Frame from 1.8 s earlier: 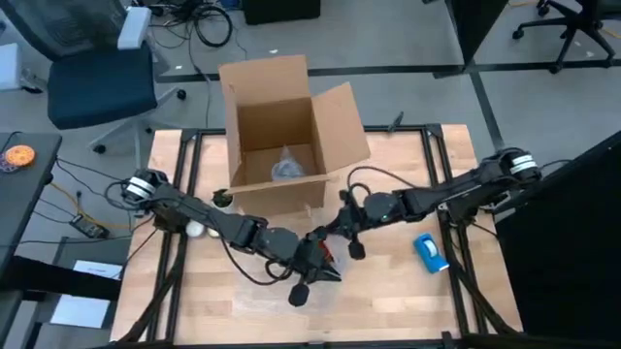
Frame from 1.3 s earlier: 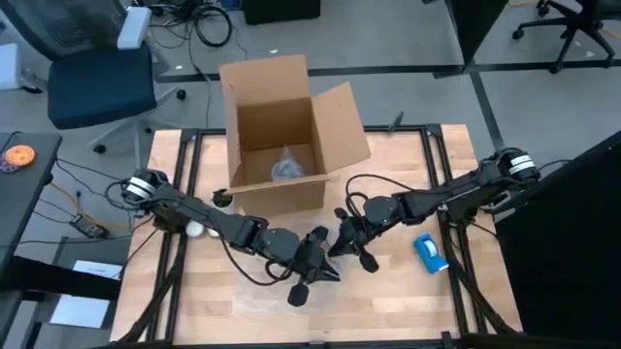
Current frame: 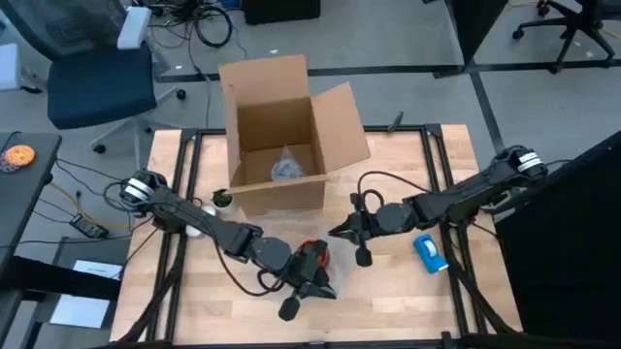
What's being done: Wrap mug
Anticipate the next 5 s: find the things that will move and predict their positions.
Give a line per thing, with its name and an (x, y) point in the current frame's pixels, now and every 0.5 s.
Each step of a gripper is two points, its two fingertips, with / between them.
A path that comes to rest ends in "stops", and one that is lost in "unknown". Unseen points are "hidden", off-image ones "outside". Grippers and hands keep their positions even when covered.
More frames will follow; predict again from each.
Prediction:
left gripper: (336, 299)/(337, 296) (335, 295)/(336, 292) (335, 292)/(336, 289) (334, 283)/(335, 280) (333, 267)/(333, 264) (329, 253)/(329, 250) (324, 244)/(322, 241) (319, 240)/(318, 238) (317, 244)/(316, 241) stops
right gripper: (328, 232)/(329, 235) (326, 246)/(328, 249) (325, 261)/(327, 264) (325, 265)/(329, 270) (328, 255)/(334, 264) (330, 252)/(337, 263) (331, 259)/(337, 268) (332, 265)/(337, 273) (334, 270)/(339, 276) (334, 269)/(338, 274) (329, 261)/(332, 265)

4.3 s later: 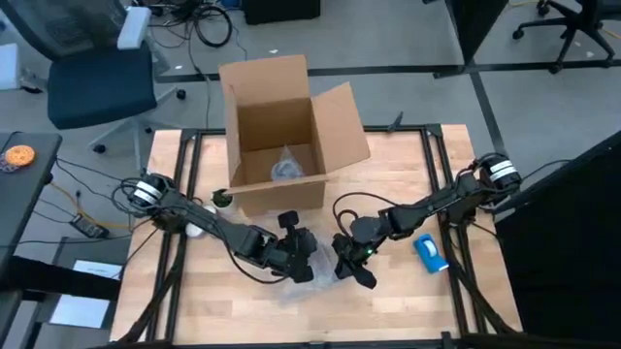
red mug: (310, 254) (310, 254) (310, 254) (310, 254) (310, 255) (311, 255) (314, 256) (319, 257) (324, 258) (328, 258) (330, 257)
bubble wrap sheet: (304, 256) (303, 256) (303, 257) (303, 256) (303, 256) (305, 255) (310, 257) (314, 260) (318, 258) (323, 256) (324, 257)
left gripper: (315, 247)/(314, 244) (315, 248)/(314, 245) (315, 248)/(314, 245) (311, 250)/(310, 244) (304, 253)/(302, 243) (296, 260)/(293, 246) (298, 269)/(294, 254) (309, 269)/(306, 257) (310, 267)/(310, 255) (314, 265)/(314, 253) (305, 257)/(305, 243)
right gripper: (336, 272)/(340, 278) (331, 264)/(334, 269) (327, 255)/(329, 259) (322, 252)/(324, 255) (318, 252)/(320, 256) (315, 251)/(318, 256) (317, 253)/(320, 258) (315, 257)/(319, 261) (311, 254)/(315, 259) (313, 254)/(317, 259) (315, 252)/(320, 261)

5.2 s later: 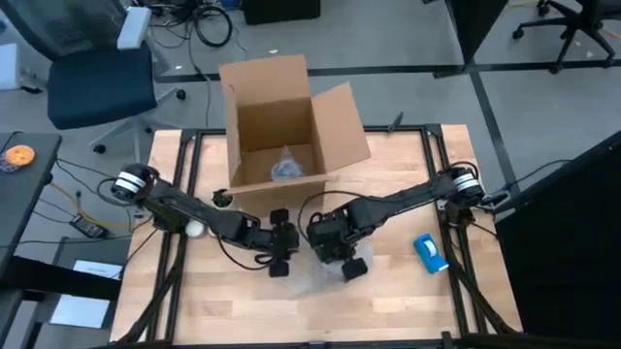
cardboard box: (286, 139) (286, 139) (286, 139) (286, 139) (287, 138) (288, 132) (288, 129) stops
left gripper: (299, 251)/(299, 237) (302, 248)/(301, 235) (304, 244)/(302, 234) (311, 243)/(310, 238) (302, 235)/(302, 231) (299, 233)/(299, 229) (299, 232)/(298, 228) (298, 230)/(298, 226) (298, 228)/(298, 224) (287, 236)/(287, 232) (283, 239)/(282, 234)
right gripper: (316, 250)/(322, 262) (316, 251)/(322, 263) (316, 253)/(322, 264) (316, 253)/(322, 265) (316, 255)/(323, 267) (319, 266)/(326, 275) (318, 271)/(325, 279) (313, 270)/(320, 278) (309, 269)/(314, 277) (309, 264)/(316, 276) (306, 261)/(314, 275)

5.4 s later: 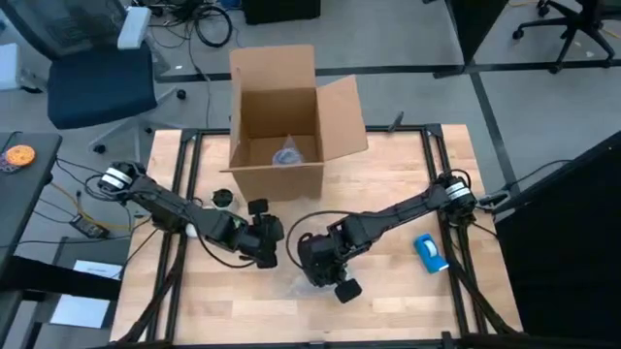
left gripper: (283, 238)/(282, 234) (283, 238)/(282, 234) (283, 238)/(282, 234) (283, 238)/(282, 234) (284, 238)/(283, 234) (284, 238)/(283, 234) (284, 238)/(283, 234) (285, 238)/(284, 234) (285, 238)/(284, 233) (290, 239)/(289, 233) (298, 248)/(297, 239)
right gripper: (308, 271)/(315, 284) (305, 258)/(312, 271) (305, 258)/(312, 271) (305, 256)/(311, 269) (306, 259)/(311, 269) (305, 257)/(311, 269) (305, 265)/(311, 277) (305, 260)/(311, 271) stops

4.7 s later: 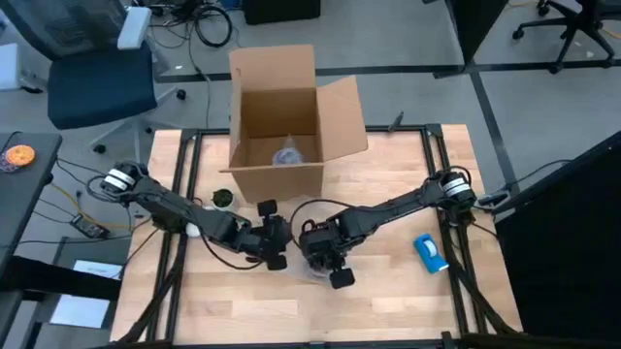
left gripper: (293, 239)/(292, 234) (301, 253)/(300, 243) (308, 260)/(308, 248) (310, 260)/(310, 248) (310, 260)/(310, 248) (312, 260)/(312, 249) (313, 261)/(314, 250) (314, 263)/(314, 252) stops

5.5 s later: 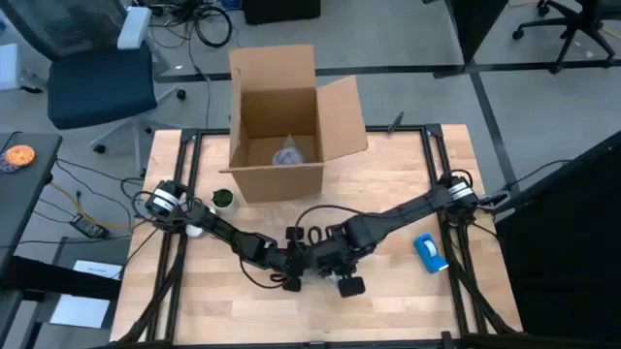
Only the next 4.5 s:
red mug: (325, 266) (325, 266) (324, 265) (324, 264) (323, 262) (313, 263) (310, 263) (310, 263) (309, 261) (308, 258)
bubble wrap sheet: (323, 263) (324, 265) (323, 266) (323, 265) (322, 263) (316, 262) (316, 261) (316, 261) (313, 259) (310, 257)
left gripper: (314, 265)/(315, 256) (314, 265)/(315, 256) (310, 258)/(311, 248) (310, 253)/(309, 241) (295, 250)/(294, 236) (286, 260)/(285, 247) (283, 259)/(282, 246) (282, 256)/(282, 244) (280, 267)/(278, 255) (278, 281)/(274, 269)
right gripper: (316, 267)/(321, 276) (314, 270)/(318, 277) (311, 269)/(315, 276) (310, 269)/(314, 275) (308, 265)/(311, 271) (296, 254)/(298, 260) (297, 254)/(300, 263) (298, 256)/(302, 266) (296, 256)/(300, 264) (294, 257)/(297, 262)

